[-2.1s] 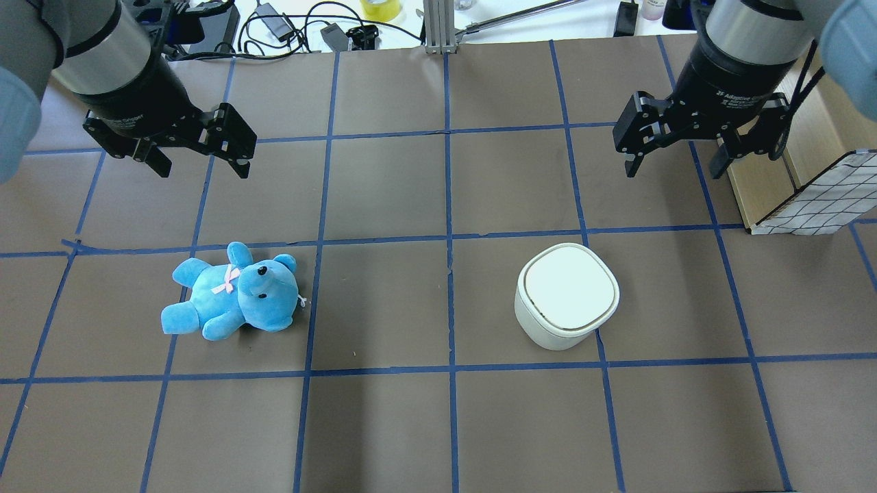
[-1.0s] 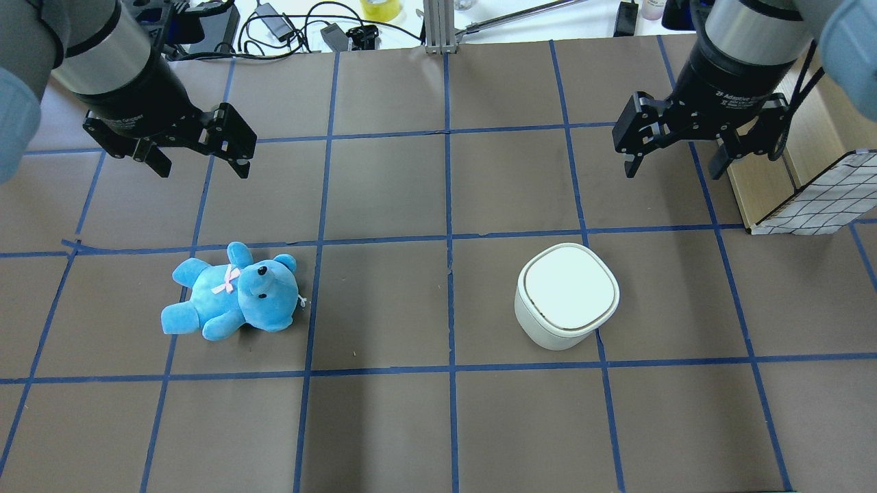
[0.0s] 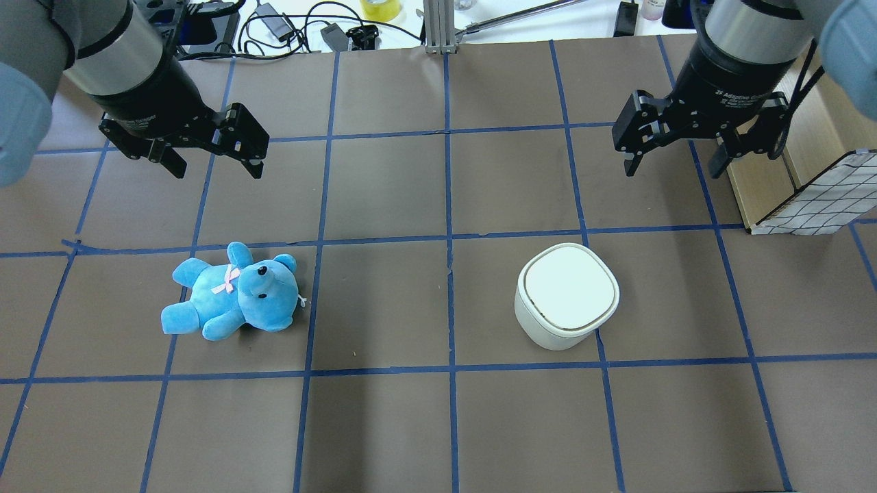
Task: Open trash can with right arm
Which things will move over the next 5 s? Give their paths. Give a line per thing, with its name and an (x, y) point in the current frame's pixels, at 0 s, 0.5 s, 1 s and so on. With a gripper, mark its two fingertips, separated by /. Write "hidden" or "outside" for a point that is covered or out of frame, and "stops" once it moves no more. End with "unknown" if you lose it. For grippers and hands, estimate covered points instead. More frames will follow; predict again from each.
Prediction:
robot's right gripper: (633, 139)/(713, 142) (610, 137)/(689, 141) (597, 137)/(676, 141) (597, 137)/(675, 141) (585, 148)/(652, 153) (583, 178)/(595, 179) (585, 219)/(585, 219) (585, 242)/(585, 242) (581, 243)/(582, 243) (586, 227)/(587, 227) (587, 253)/(587, 253)

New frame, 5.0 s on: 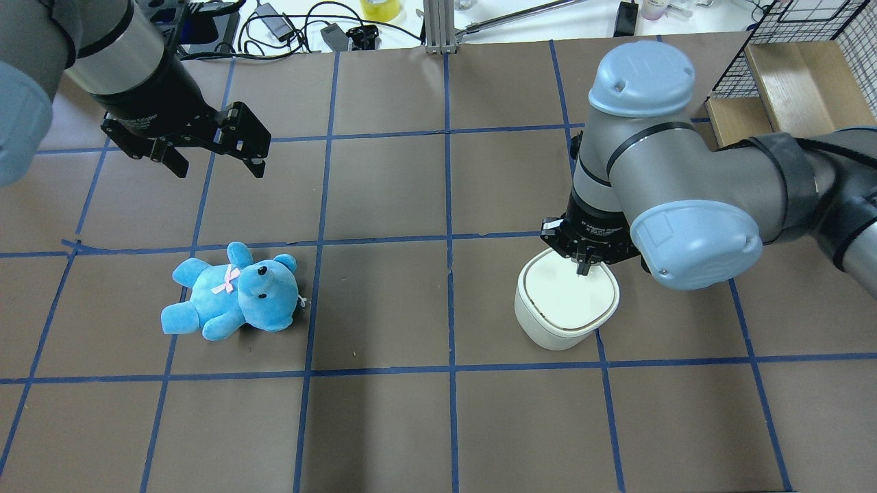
robot's right gripper: (587, 251)/(587, 251) (585, 260)/(585, 261) (584, 265)/(585, 265) (585, 266)/(585, 266) (584, 267)/(585, 267) (589, 253)/(589, 253) (599, 221)/(599, 221) (594, 196)/(608, 199) (576, 168)/(636, 176) (589, 130)/(667, 126) (619, 117)/(694, 109)

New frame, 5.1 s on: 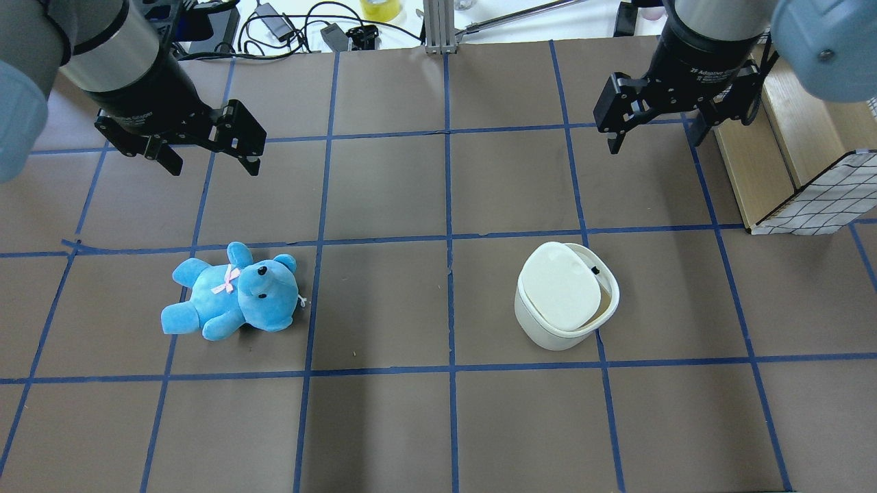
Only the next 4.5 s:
robot's right gripper: (619, 118)/(695, 110) (607, 140)/(682, 135) (606, 153)/(683, 150) (629, 124)/(709, 117) (635, 113)/(715, 107) (638, 112)/(718, 106) (636, 109)/(716, 104) (635, 108)/(715, 103) (634, 111)/(713, 106) (627, 112)/(706, 109)

